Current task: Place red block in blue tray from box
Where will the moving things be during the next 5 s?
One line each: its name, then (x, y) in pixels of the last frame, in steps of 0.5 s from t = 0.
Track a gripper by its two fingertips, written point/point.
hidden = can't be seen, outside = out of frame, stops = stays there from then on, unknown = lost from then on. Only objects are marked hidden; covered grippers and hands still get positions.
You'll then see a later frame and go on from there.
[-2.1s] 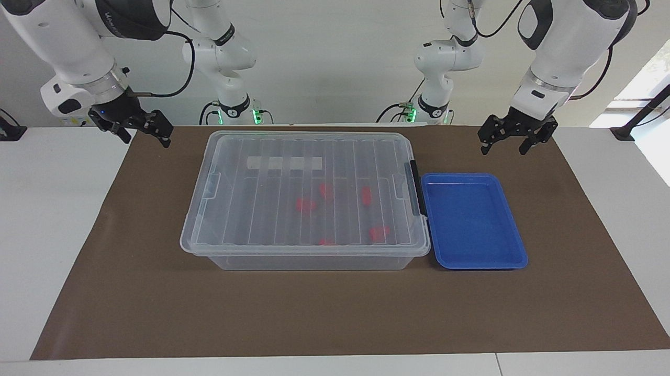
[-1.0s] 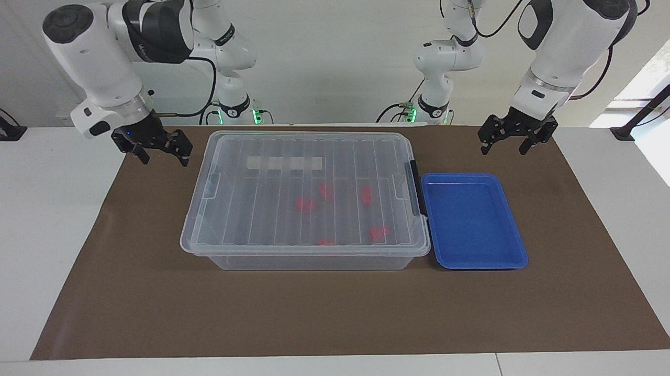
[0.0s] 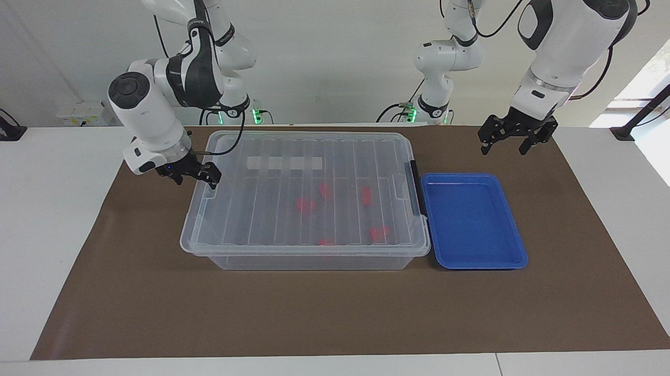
clear plastic box lid: (308, 189) (302, 189) (286, 188) (271, 187) (257, 186) (243, 186) (232, 185) (225, 184) stops
robot's left gripper: (487, 151)/(523, 151) (487, 151)/(523, 151) (487, 151)/(522, 151) (473, 154)/(509, 155) (429, 164)/(462, 165) (395, 170)/(425, 171) (371, 180)/(397, 180) (360, 191)/(384, 190) (357, 197)/(379, 195) (357, 202)/(377, 199) (362, 202)/(372, 201)
robot's right gripper: (181, 182)/(213, 186) (172, 181)/(203, 184) (156, 182)/(187, 184) (140, 182)/(172, 182) (125, 182)/(158, 180) (110, 181)/(143, 179) (100, 181)/(134, 177) (92, 180)/(126, 176) (89, 179)/(123, 175) (89, 178)/(124, 174) (89, 174)/(127, 169)

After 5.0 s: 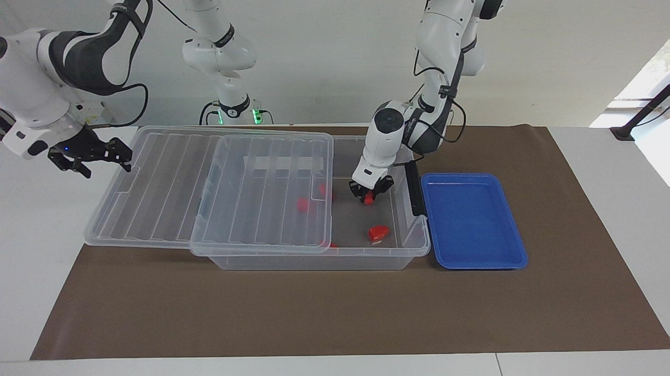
red block: (367, 196) (375, 179) (398, 169) (439, 177) (469, 191) (475, 209) (471, 214) (477, 215) stops
robot's left gripper: (362, 202)/(372, 201) (368, 185)/(378, 183) (391, 173)/(402, 170) (436, 182)/(446, 179) (463, 194)/(474, 193) (470, 213)/(480, 213) (464, 218)/(476, 218) (475, 203)/(504, 201) (498, 176)/(531, 173) (509, 159)/(543, 157) (508, 157)/(542, 155)
robot's right gripper: (89, 174)/(127, 169) (98, 174)/(137, 168) (99, 174)/(138, 169) (128, 168)/(165, 166) (130, 156)/(168, 155) (127, 155)/(165, 155) (125, 154)/(164, 154) (126, 154)/(164, 154) (124, 154)/(162, 154) (87, 158)/(106, 159) (99, 173)/(100, 173)

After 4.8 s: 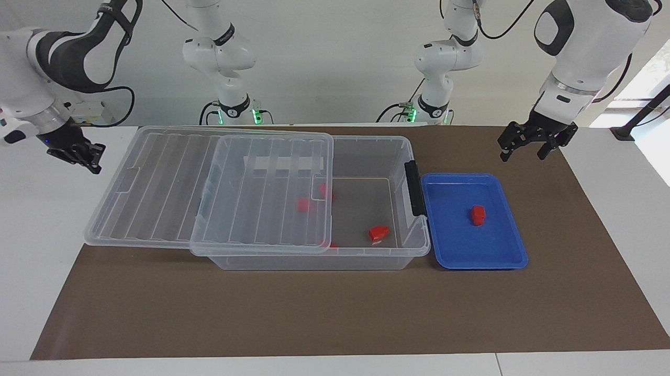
clear plastic box lid: (221, 184) (221, 184) (227, 186) (248, 188) (268, 188) (286, 188) (296, 189) (301, 189) stops
robot's right gripper: (96, 171)/(97, 171) (104, 176)/(105, 176) (115, 181)/(115, 181) (134, 185)/(134, 185) (156, 188)/(157, 188) (174, 190)/(174, 190) (183, 195)/(183, 195) (188, 195)/(188, 195) (191, 195)/(191, 195) (190, 192)/(190, 192) (162, 159)/(164, 159)

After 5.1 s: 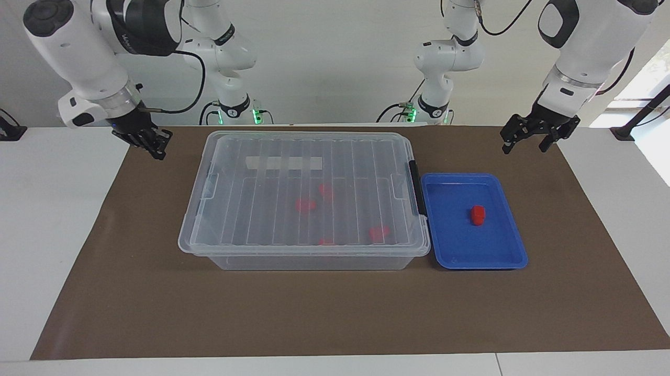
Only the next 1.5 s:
robot's right gripper: (158, 155)/(161, 156) (121, 140)/(153, 143) stops

